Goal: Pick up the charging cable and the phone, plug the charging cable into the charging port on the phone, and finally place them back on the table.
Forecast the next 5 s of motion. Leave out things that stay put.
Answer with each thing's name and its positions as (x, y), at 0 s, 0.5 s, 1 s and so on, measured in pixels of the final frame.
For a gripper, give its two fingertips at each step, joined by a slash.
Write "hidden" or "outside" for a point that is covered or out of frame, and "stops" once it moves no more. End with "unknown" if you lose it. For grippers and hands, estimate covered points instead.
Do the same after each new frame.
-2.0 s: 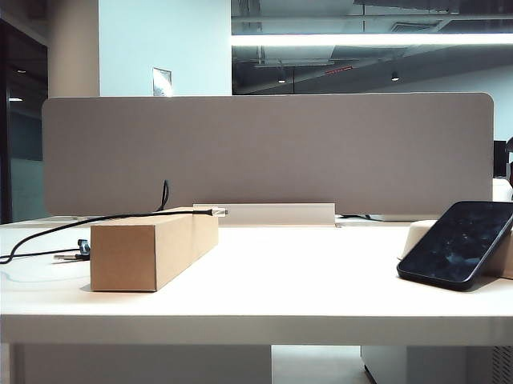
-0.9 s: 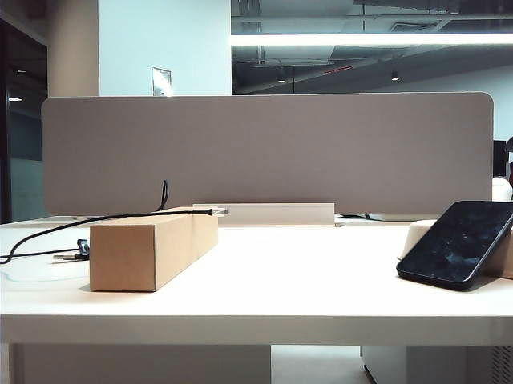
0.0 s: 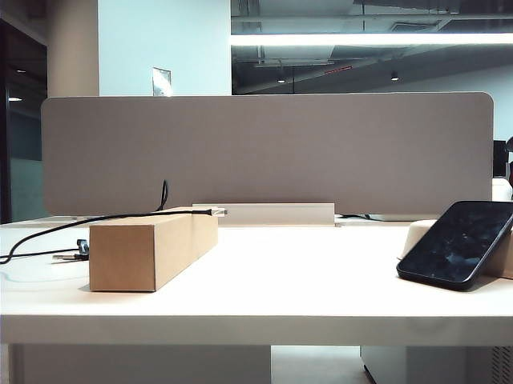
black smartphone: (459, 244) (459, 244) (459, 244) (459, 244) (459, 244) (459, 244) (457, 243) (450, 232) (438, 193) (429, 140) (430, 145)
robot's left gripper: outside outside (69, 77)/(73, 76) (126, 117)/(141, 116) (131, 111)/(148, 111) (141, 130)/(157, 131) (167, 174)/(182, 176) (175, 180)/(188, 182) (193, 169)/(206, 174) (217, 185)/(227, 191) (212, 200)/(220, 208)
robot's right gripper: outside outside outside (469, 208)/outside (449, 245)/(510, 290) (445, 244)/(500, 288) (457, 258)/(491, 285) (456, 246)/(459, 249) (437, 205)/(440, 208) (431, 155)/(434, 158) (431, 160)/(434, 163)

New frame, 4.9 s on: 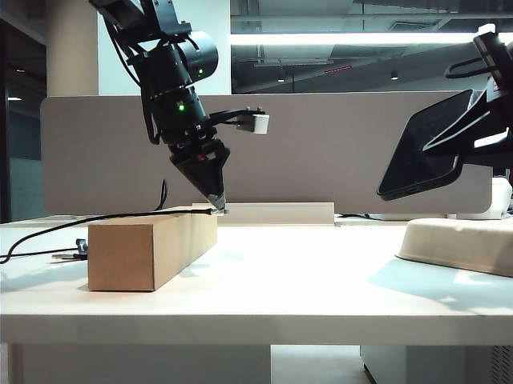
black charging cable: (100, 219) (100, 219) (100, 219) (101, 219) (114, 216) (145, 182) (155, 139) (169, 124) (171, 123) (169, 122) (168, 120)
black smartphone: (430, 146) (430, 145) (430, 145) (430, 145) (429, 140) (417, 79) (401, 10) hidden hidden hidden hidden
robot's left gripper: (213, 198)/(221, 205) (217, 205)/(225, 213) (214, 212)/(219, 217) (214, 215)/(216, 217) (229, 205)/(231, 207) (289, 133)/(292, 131) (324, 40)/(325, 33) outside outside outside outside
robot's right gripper: (431, 160)/(434, 163) (431, 159)/(434, 163) (431, 160)/(434, 163) (432, 160)/(434, 164) (432, 159)/(434, 162) (418, 95)/(420, 98) (411, 7)/(413, 11) outside outside outside outside

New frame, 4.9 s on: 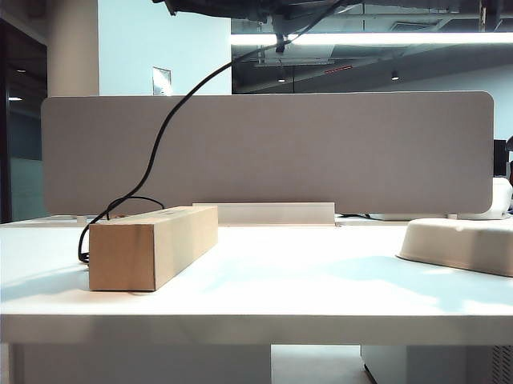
black charging cable: (168, 120) (168, 122) (158, 114) (148, 103) (151, 103) (138, 106) (153, 107) (163, 116) (173, 119) stops

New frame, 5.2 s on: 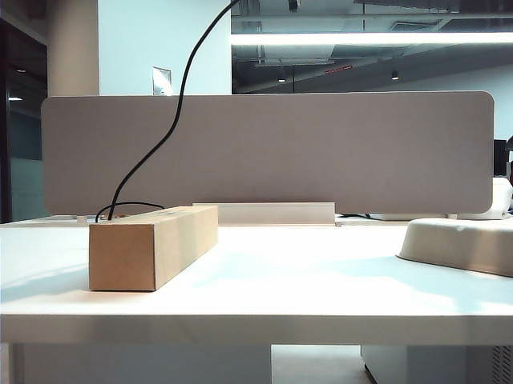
black charging cable: (176, 120) (178, 120) (179, 120) (169, 171) (160, 304) stops
black smartphone: hidden hidden hidden hidden (386, 2) (392, 11) (418, 18) (436, 22) stops
robot's left gripper: outside outside outside outside outside (279, 92)/(281, 89) (326, 209)/(341, 210) (332, 240)/(353, 243) (351, 268)/(374, 274) (351, 277)/(375, 284) (351, 282)/(360, 285)
robot's right gripper: outside outside outside outside outside (406, 18)/(408, 21) (443, 35)/(445, 38) stops

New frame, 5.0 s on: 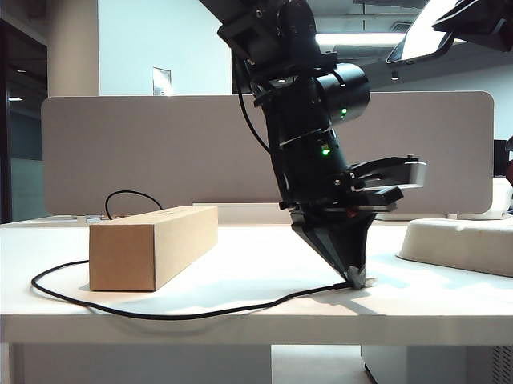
black charging cable: (160, 304) (159, 292) (184, 232) (183, 162) (178, 134) (182, 135) (184, 138) (184, 137) stops
black smartphone: (432, 21) (431, 19) (433, 6) hidden hidden hidden hidden hidden hidden hidden hidden
robot's left gripper: (351, 282)/(359, 285) (353, 281)/(357, 282) (373, 114)/(377, 111) (356, 28)/(358, 22) outside outside outside stops
robot's right gripper: (439, 34)/(441, 37) (439, 34)/(441, 37) (440, 4)/(441, 8) outside outside outside stops

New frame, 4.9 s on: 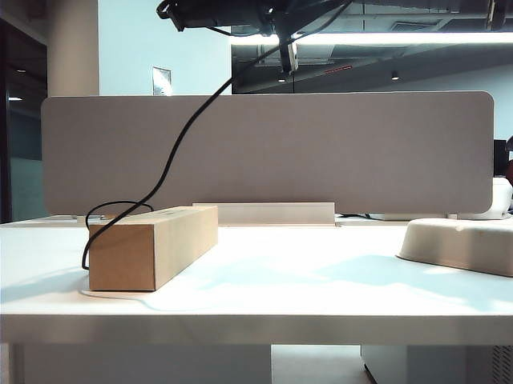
black charging cable: (182, 134) (182, 134) (182, 134) (182, 134) (183, 134) (178, 131) (169, 127) stops

